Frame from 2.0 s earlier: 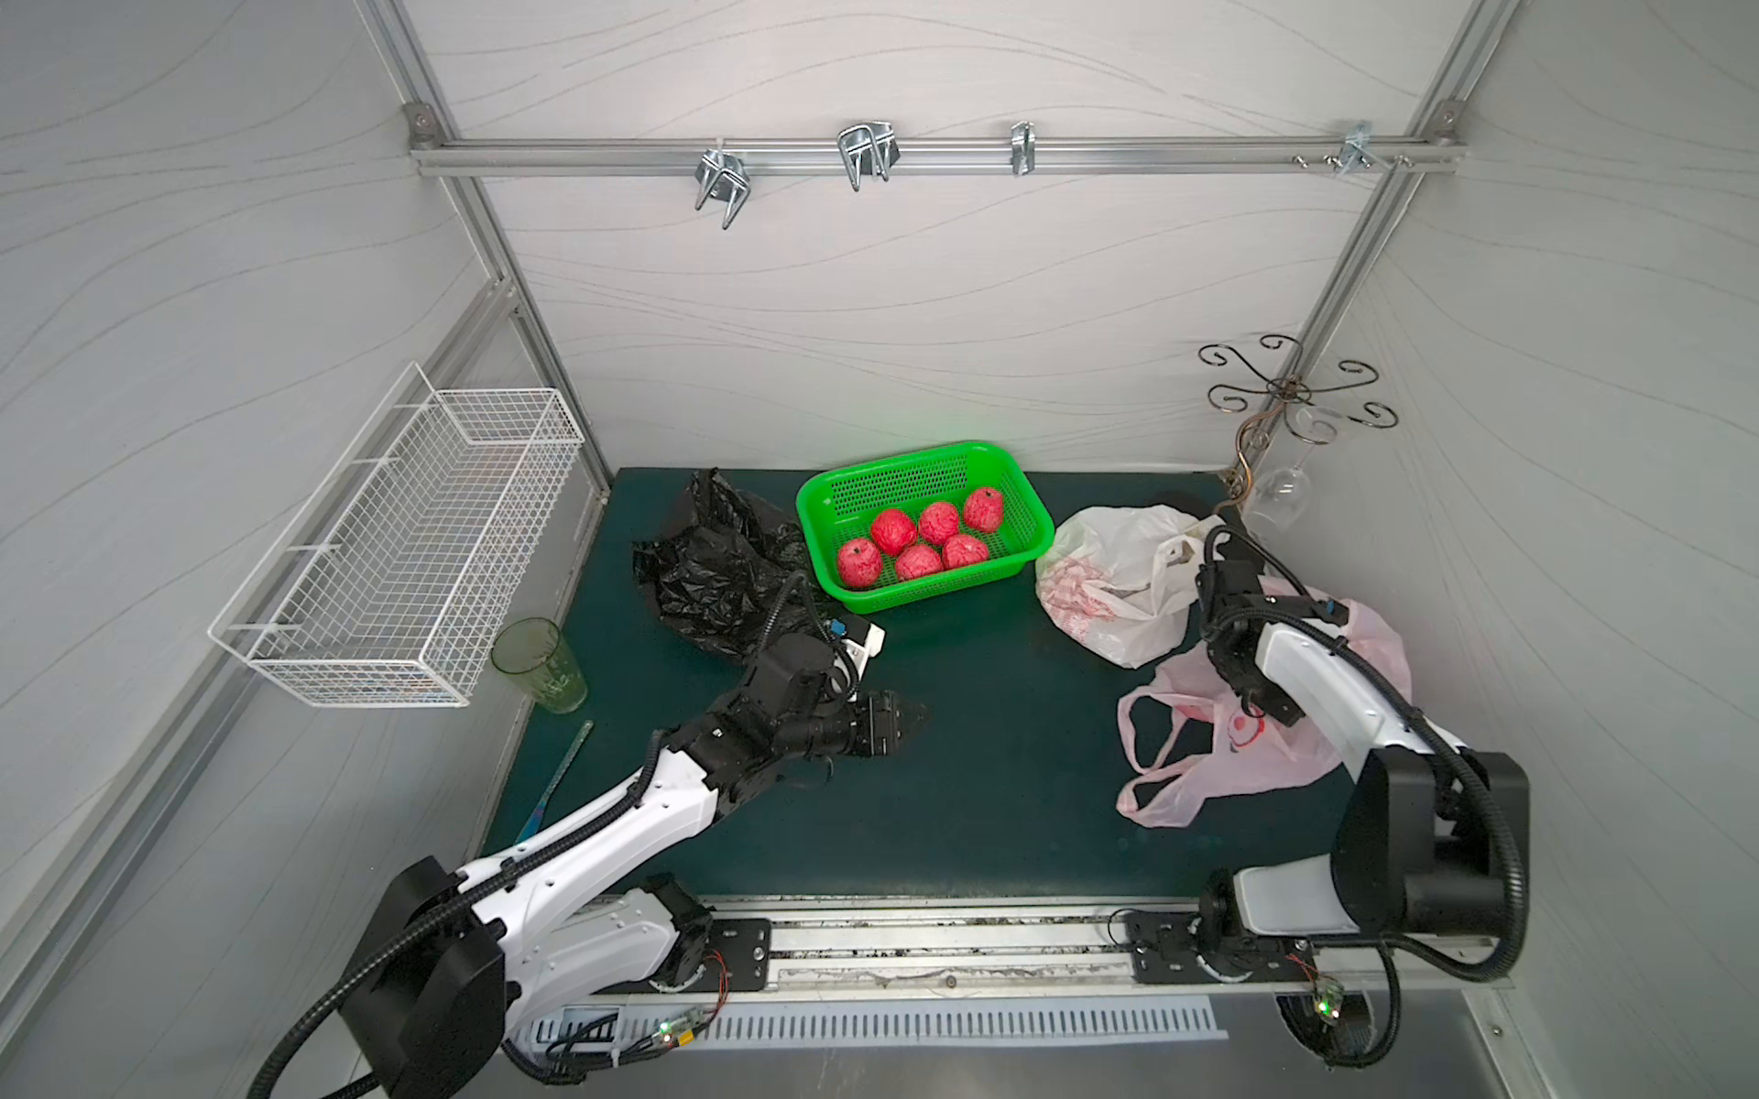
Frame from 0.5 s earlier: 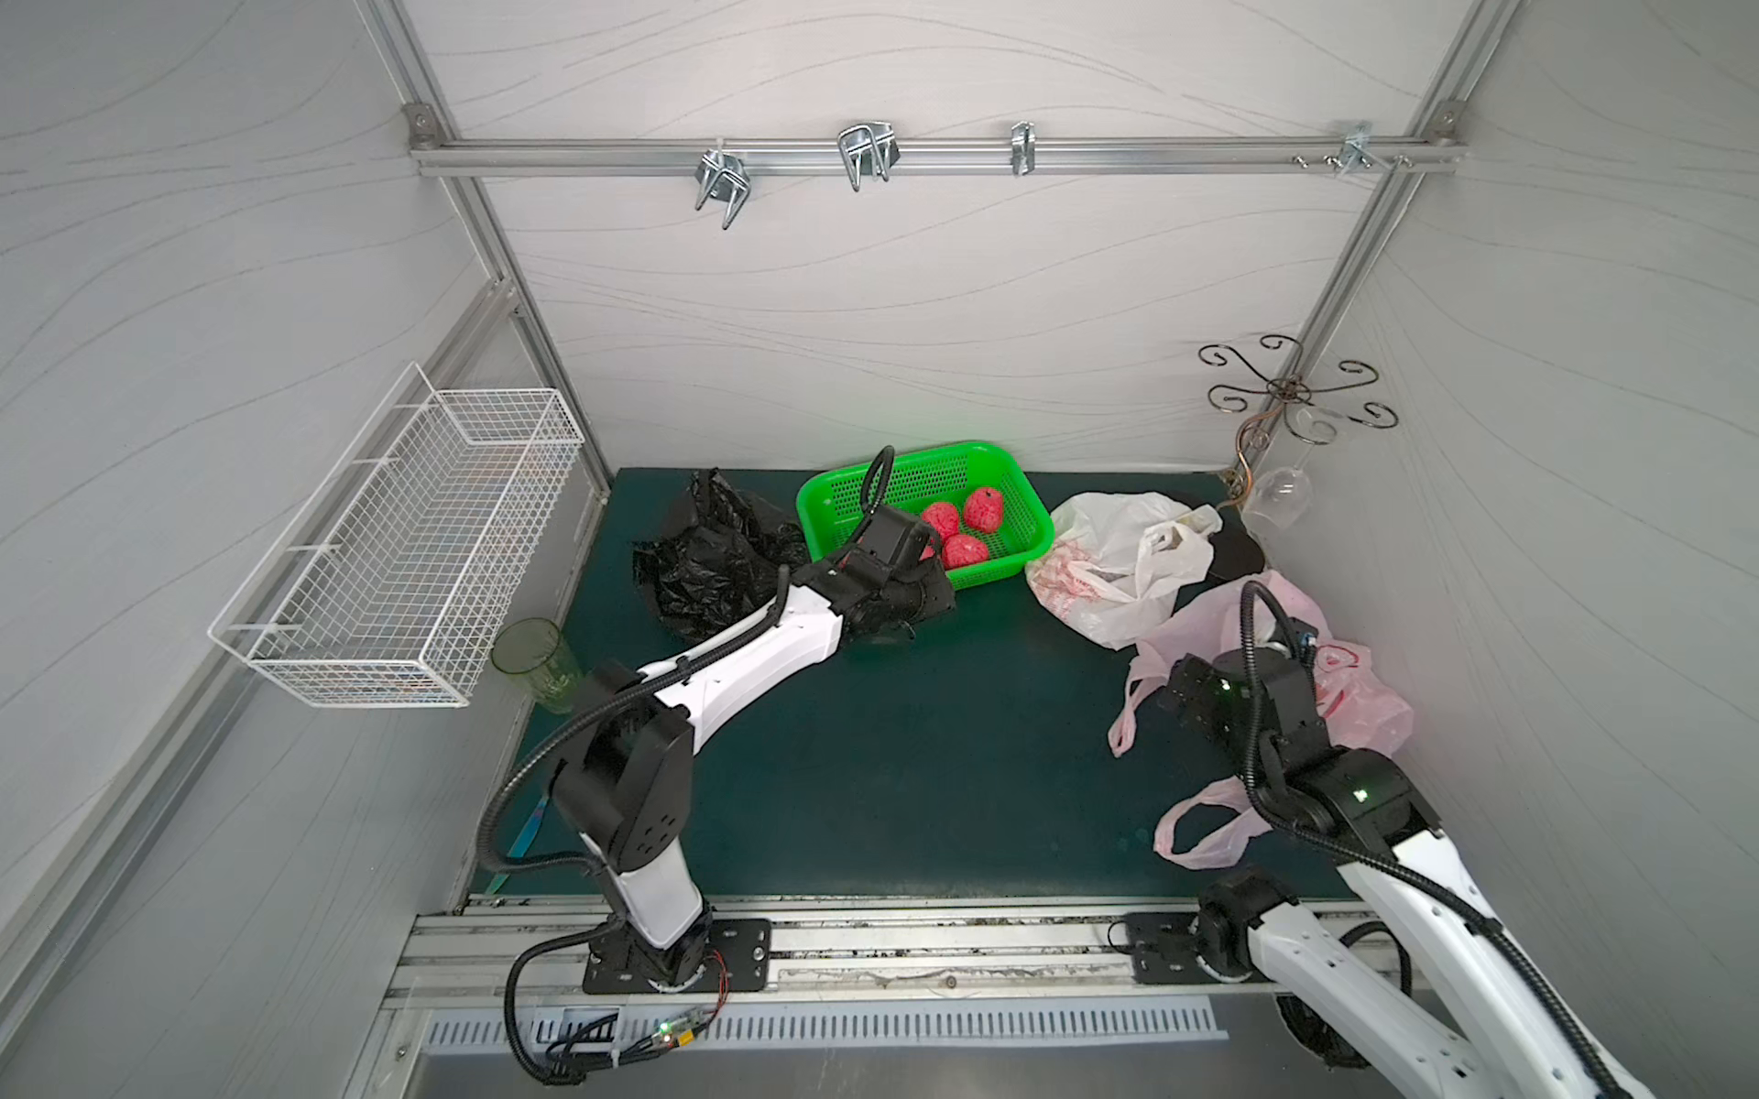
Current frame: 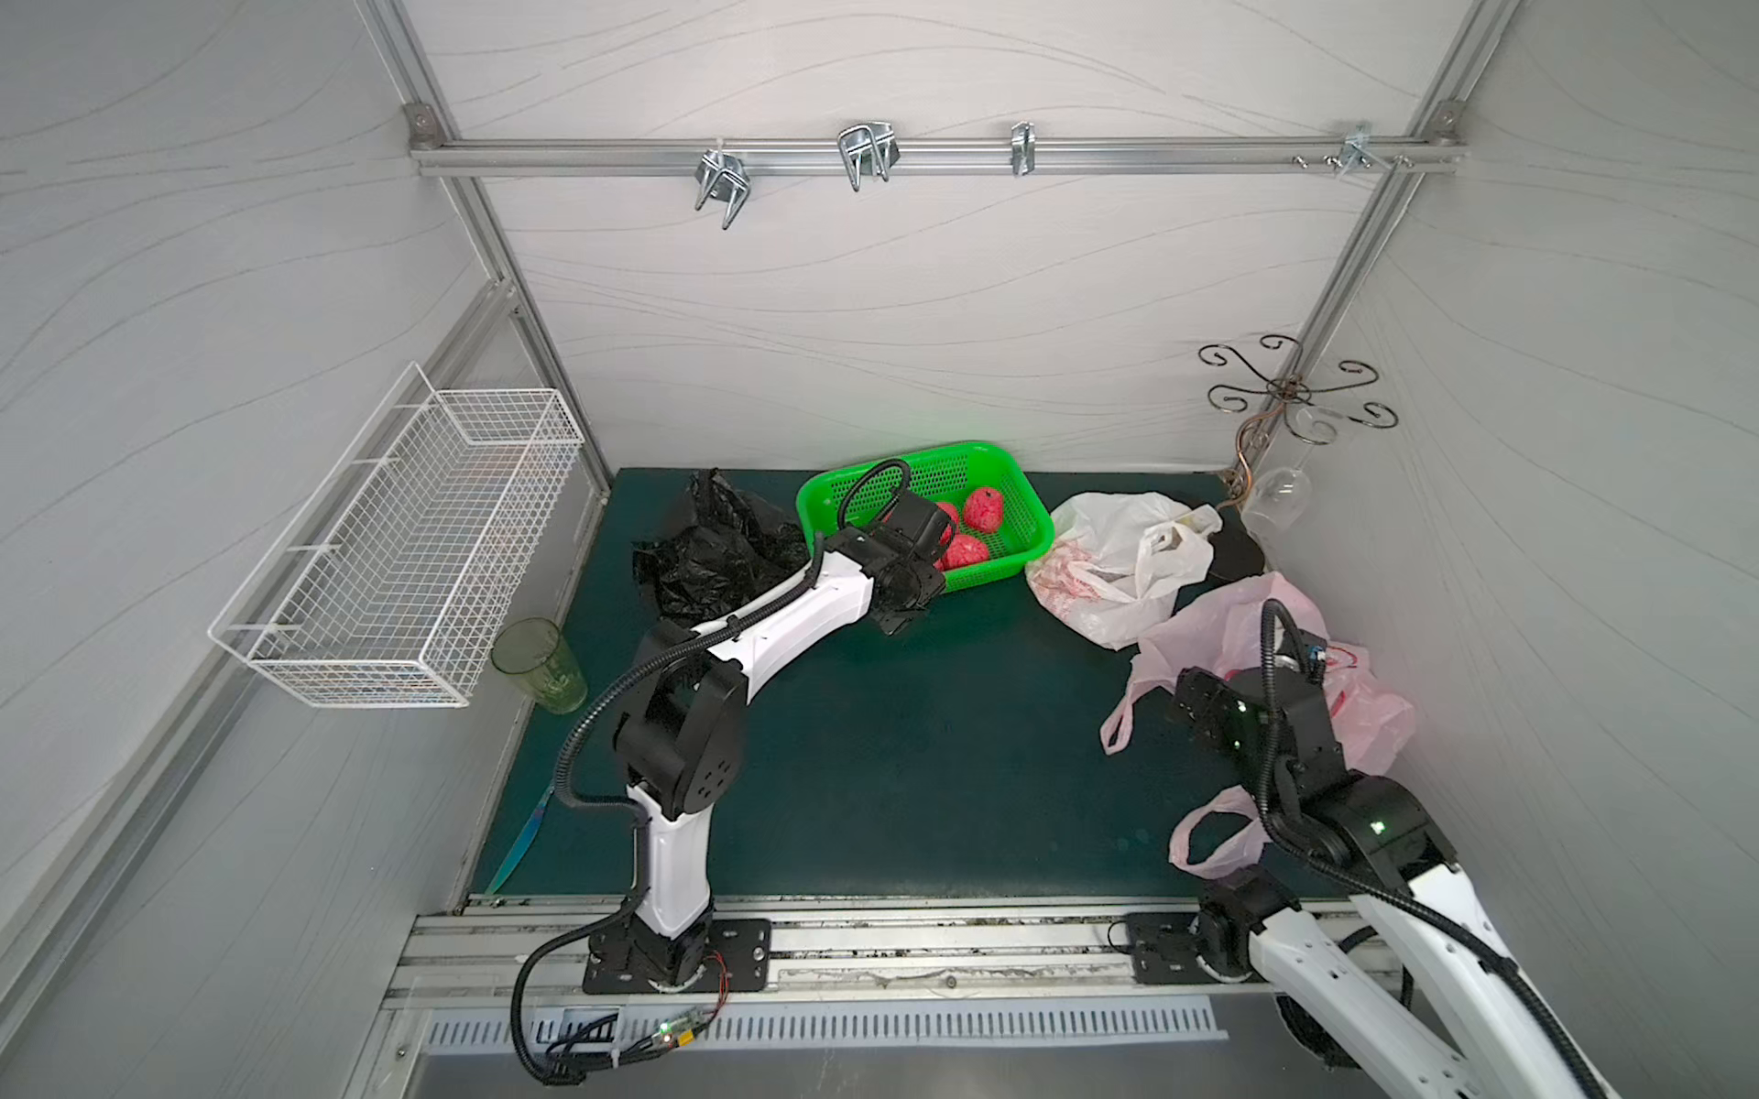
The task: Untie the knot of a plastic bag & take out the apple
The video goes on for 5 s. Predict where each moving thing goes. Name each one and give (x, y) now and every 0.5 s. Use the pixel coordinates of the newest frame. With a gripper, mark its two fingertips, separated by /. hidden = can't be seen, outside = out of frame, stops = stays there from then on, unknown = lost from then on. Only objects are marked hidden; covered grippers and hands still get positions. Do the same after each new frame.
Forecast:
green plastic basket: (923, 525) (923, 522) (923, 517) (925, 516) (935, 528) (954, 571) (957, 623) (954, 666) stops
pink plastic bag: (1270, 692) (1270, 692) (1270, 692) (1270, 692) (1274, 700) (1288, 724) stops
white plastic bag: (1121, 563) (1121, 563) (1121, 563) (1121, 563) (1132, 568) (1165, 582) stops
red apple: hidden hidden hidden hidden hidden (929, 563) (923, 599) (923, 641) stops
red apple: (937, 522) (937, 519) (937, 517) (938, 516) (949, 524) (974, 555) (979, 599) (980, 639) stops
red apple: (984, 508) (984, 508) (984, 506) (986, 506) (998, 530) (1024, 595) (1033, 651) (1037, 697) stops
red apple: hidden hidden hidden hidden hidden (918, 613) (918, 657) (914, 703) stops
red apple: (965, 552) (962, 549) (959, 547) (959, 548) (961, 567) (966, 620) (967, 679) (967, 727) stops
robot's left gripper: (902, 608)/(925, 587) (882, 615)/(902, 593) (898, 600)/(916, 576) (903, 586)/(917, 563) (901, 578)/(904, 571) (898, 617)/(901, 610) (894, 683)/(898, 675) (878, 757)/(894, 722) (777, 700)/(805, 654) (773, 673)/(822, 654) (805, 623)/(848, 609)
robot's right gripper: (1185, 674)/(1260, 708) (1182, 677)/(1257, 710) (1179, 676)/(1254, 709) (1181, 678)/(1255, 711) (1180, 678)/(1254, 711) (1166, 684)/(1239, 715) (1123, 692)/(1193, 714) (1091, 664)/(1157, 683) (1075, 659)/(1139, 678) (1064, 650)/(1127, 668) (1054, 643)/(1117, 659)

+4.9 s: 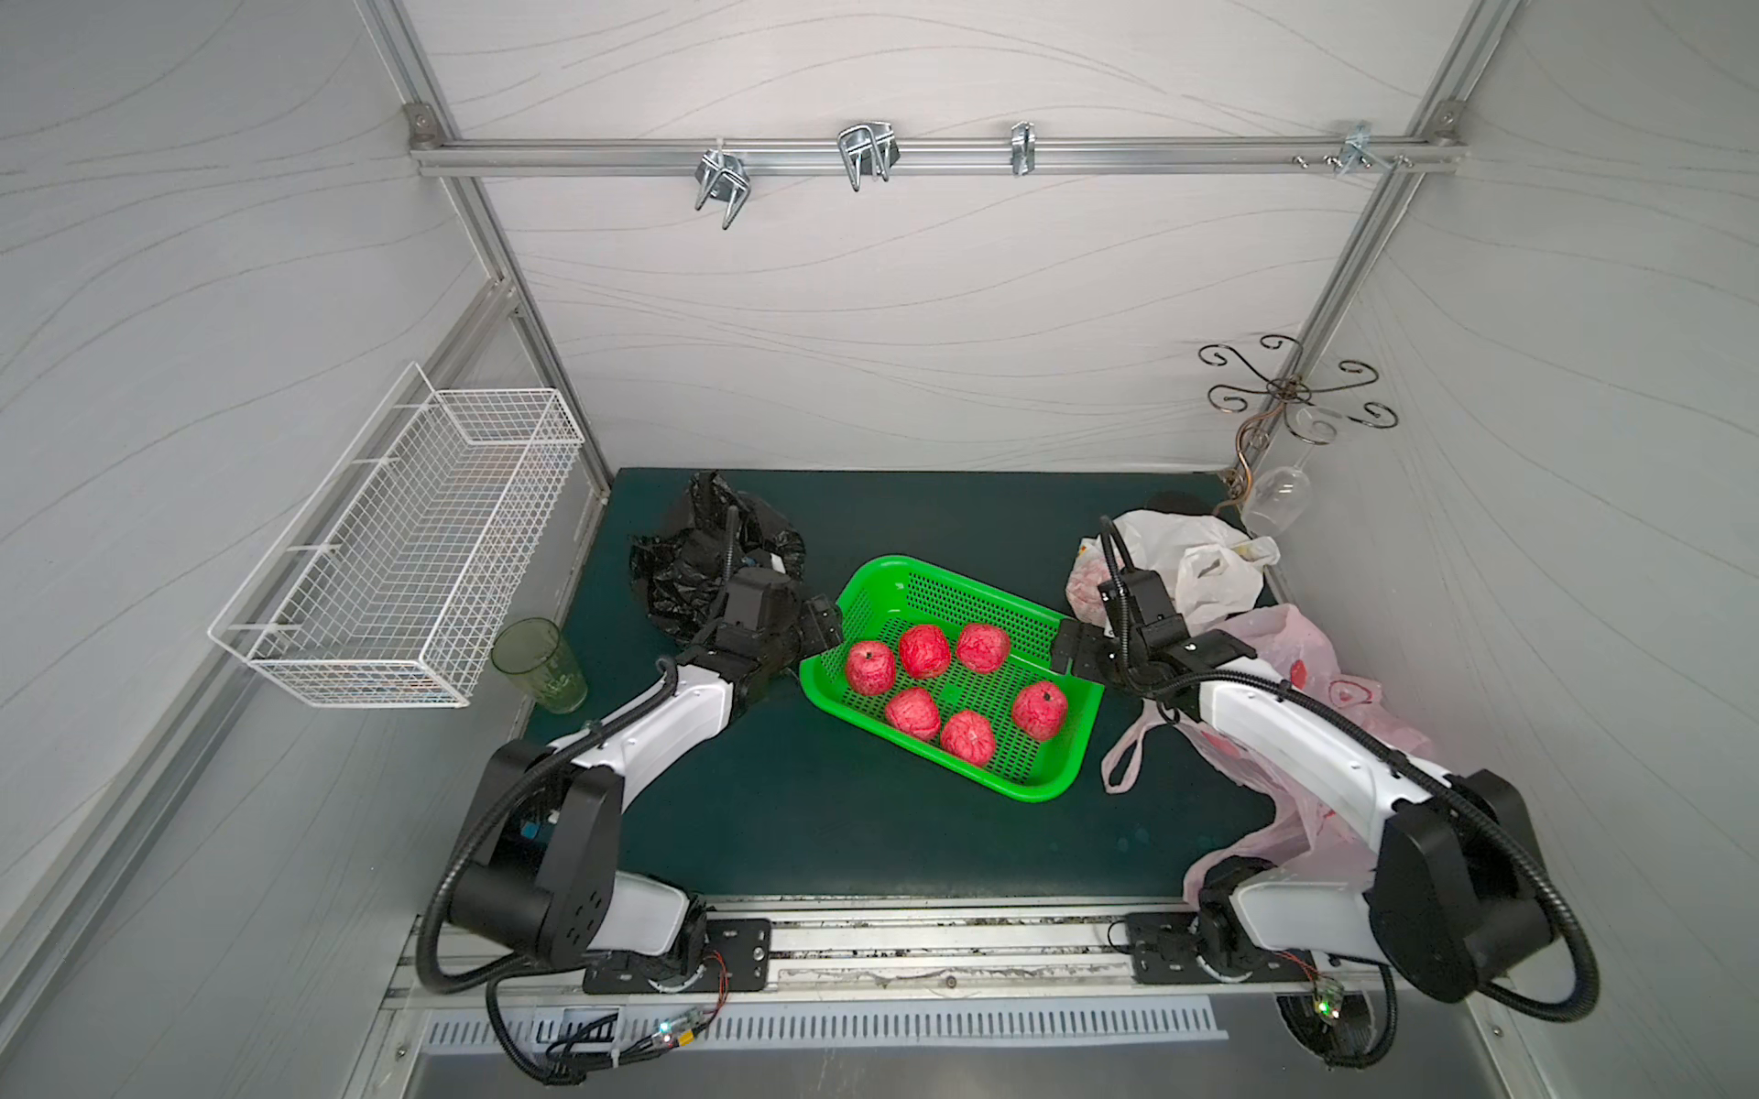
red apple: (1039, 709) (1036, 706) (1039, 706) (1039, 706) (1039, 700) (1039, 685) (1036, 668) stops
robot's left gripper: (796, 628)/(841, 613) (819, 623)/(858, 608) (816, 637)/(853, 621) (804, 653)/(844, 636) (809, 654)/(847, 637) (811, 671)/(849, 653) (820, 687)/(860, 671) (816, 688)/(858, 672) (798, 669)/(840, 652) (854, 641)/(892, 631) (838, 649)/(877, 642)
robot's right gripper: (1056, 647)/(1119, 663) (1037, 620)/(1098, 635) (1024, 599)/(1084, 614) (1057, 621)/(1121, 638) (1046, 660)/(1106, 680) (1030, 625)/(1088, 645) (1023, 598)/(1080, 618) (1024, 597)/(1081, 617) (1066, 591)/(1126, 615) (1021, 637)/(1077, 660) (1104, 636)/(1156, 691)

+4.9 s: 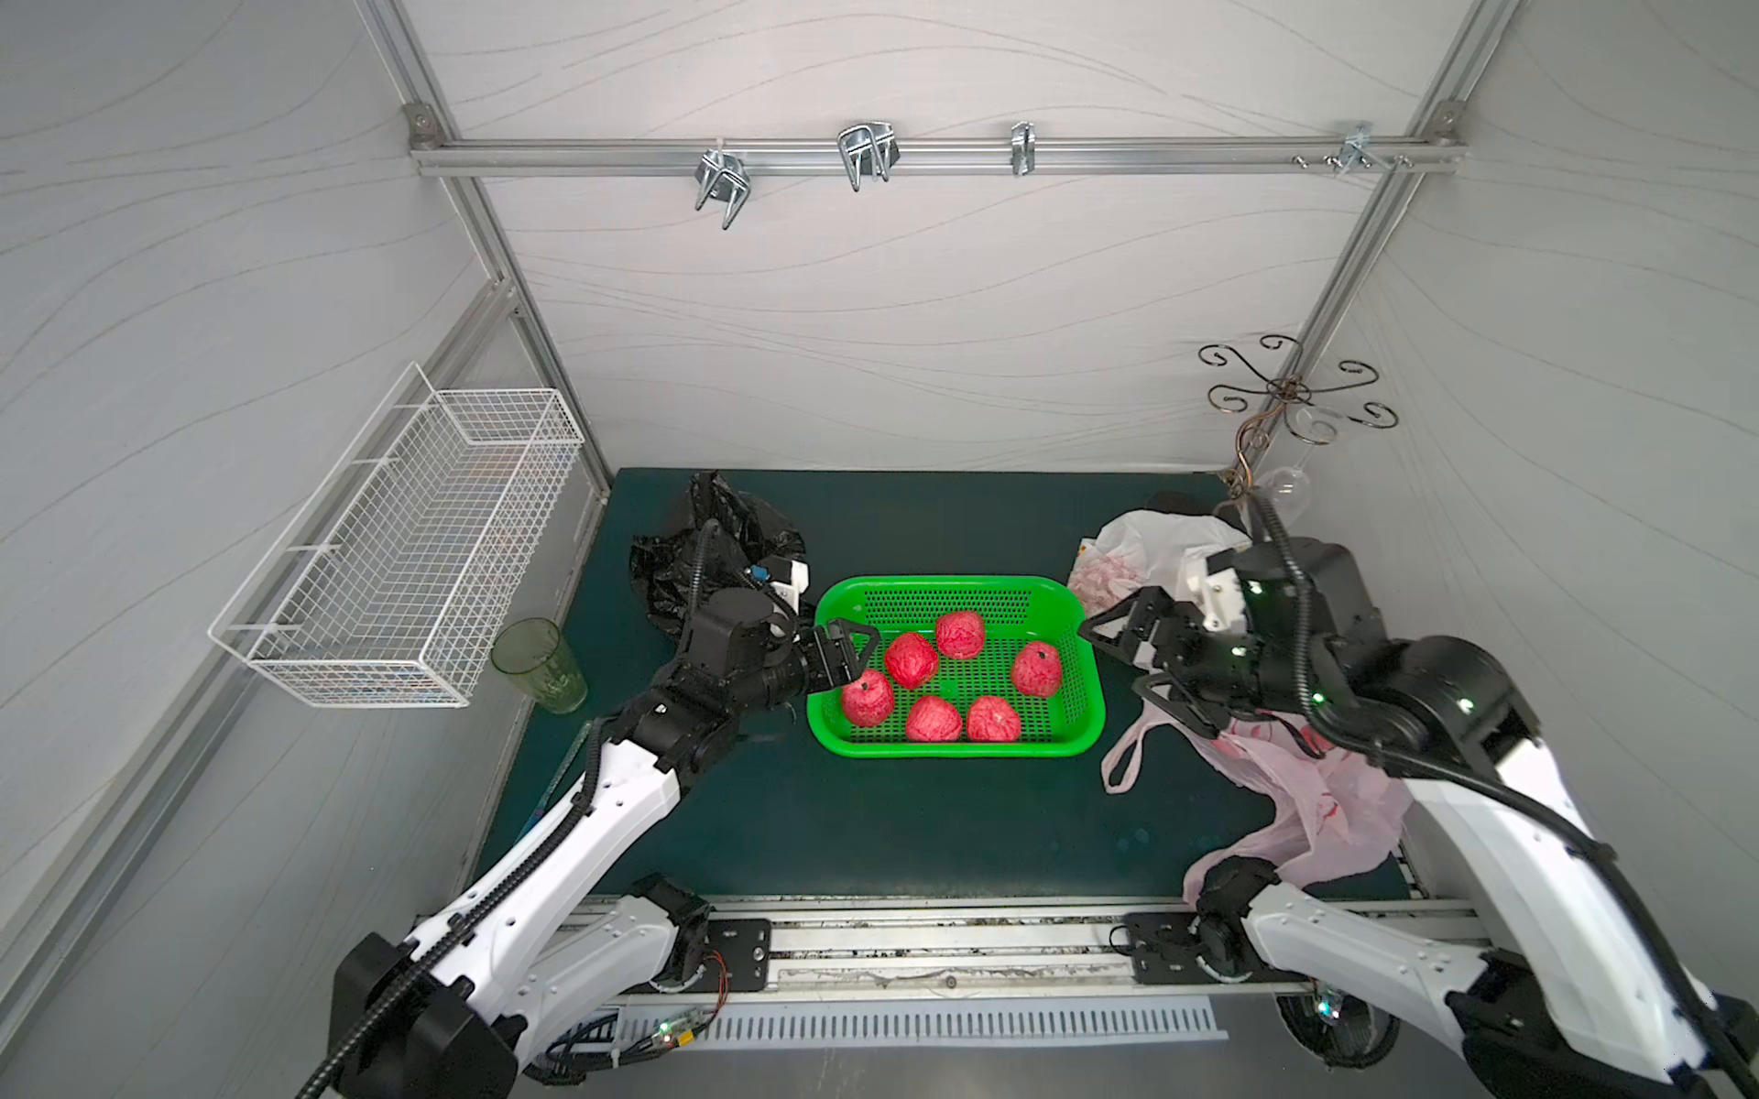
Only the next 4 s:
robot's left gripper: (841, 642)/(879, 635) (846, 647)/(885, 639) (862, 624)/(903, 618) (788, 630)/(852, 629) (684, 646)/(757, 634) (684, 641)/(758, 634) (692, 637)/(761, 642) (689, 644)/(754, 644) (687, 621)/(749, 619)
robot's right gripper: (1080, 630)/(1133, 681) (1108, 612)/(1166, 671) (1066, 628)/(1123, 669) (1163, 637)/(1169, 639) (1151, 631)/(1221, 643) (1114, 648)/(1178, 648) (1117, 616)/(1179, 617) stops

